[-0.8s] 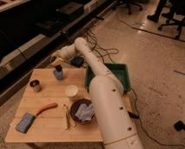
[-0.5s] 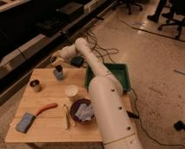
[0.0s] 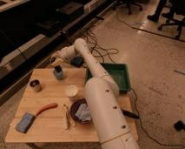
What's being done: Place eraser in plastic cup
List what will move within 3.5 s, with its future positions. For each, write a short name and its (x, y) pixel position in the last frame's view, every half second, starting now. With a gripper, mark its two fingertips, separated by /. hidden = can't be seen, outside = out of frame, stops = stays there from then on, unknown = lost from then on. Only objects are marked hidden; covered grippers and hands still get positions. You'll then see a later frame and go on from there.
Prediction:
black eraser: (56, 65) (55, 65) (55, 66) (55, 66) (55, 66) (55, 65) (55, 65) (57, 70)
robot's right gripper: (52, 60)/(52, 59) (51, 60)/(51, 60) (51, 61)/(51, 59) (51, 61)/(51, 60) (51, 62)/(51, 59) (51, 66)/(52, 56) (51, 65)/(52, 56) (51, 68)/(52, 53)

